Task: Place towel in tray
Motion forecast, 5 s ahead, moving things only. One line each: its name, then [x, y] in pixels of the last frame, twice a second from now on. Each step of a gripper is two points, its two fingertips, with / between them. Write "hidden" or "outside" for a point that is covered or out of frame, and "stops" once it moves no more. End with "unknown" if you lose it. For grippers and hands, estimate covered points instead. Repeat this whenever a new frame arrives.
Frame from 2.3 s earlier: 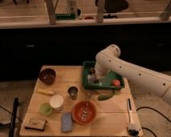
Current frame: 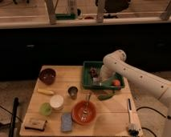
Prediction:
small gray towel: [98, 80] [98, 80] [98, 79] [100, 81] [102, 83] stops
robot's right gripper: [103, 80]/[102, 79] [104, 82]/[102, 77] [106, 84]/[99, 71] [106, 82]/[99, 67] [107, 81]/[100, 66] [109, 81]/[103, 66] stops

